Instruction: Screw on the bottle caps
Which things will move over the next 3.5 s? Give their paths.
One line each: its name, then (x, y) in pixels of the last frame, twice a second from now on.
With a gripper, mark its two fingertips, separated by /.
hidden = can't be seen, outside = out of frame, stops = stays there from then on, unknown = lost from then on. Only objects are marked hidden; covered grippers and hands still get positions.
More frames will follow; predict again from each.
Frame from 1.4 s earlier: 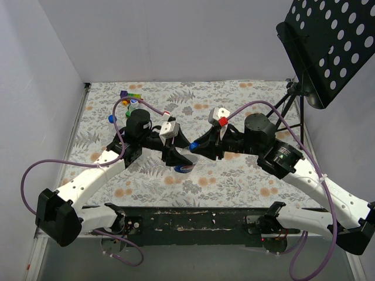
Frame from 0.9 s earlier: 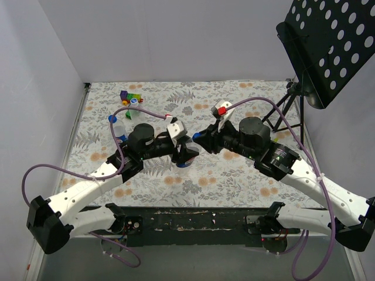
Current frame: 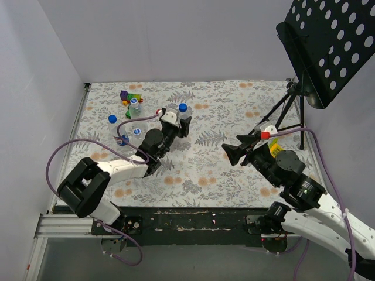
clear bottle with blue cap and label: (182, 122) (181, 130) (182, 133) stops
robot's left gripper: (179, 112)/(190, 116) (177, 120)/(188, 123) (176, 122)/(190, 126) (172, 124)/(192, 129) (170, 126)/(190, 131) (154, 117)/(176, 124) (94, 130)/(118, 129) (78, 146)/(99, 140)
robot's right gripper: (223, 143)/(237, 135) (228, 143)/(242, 135) (228, 144)/(242, 135) (228, 144)/(242, 135) (229, 144)/(244, 136) (244, 143)/(260, 137) (265, 148)/(283, 145) (260, 152)/(277, 150)

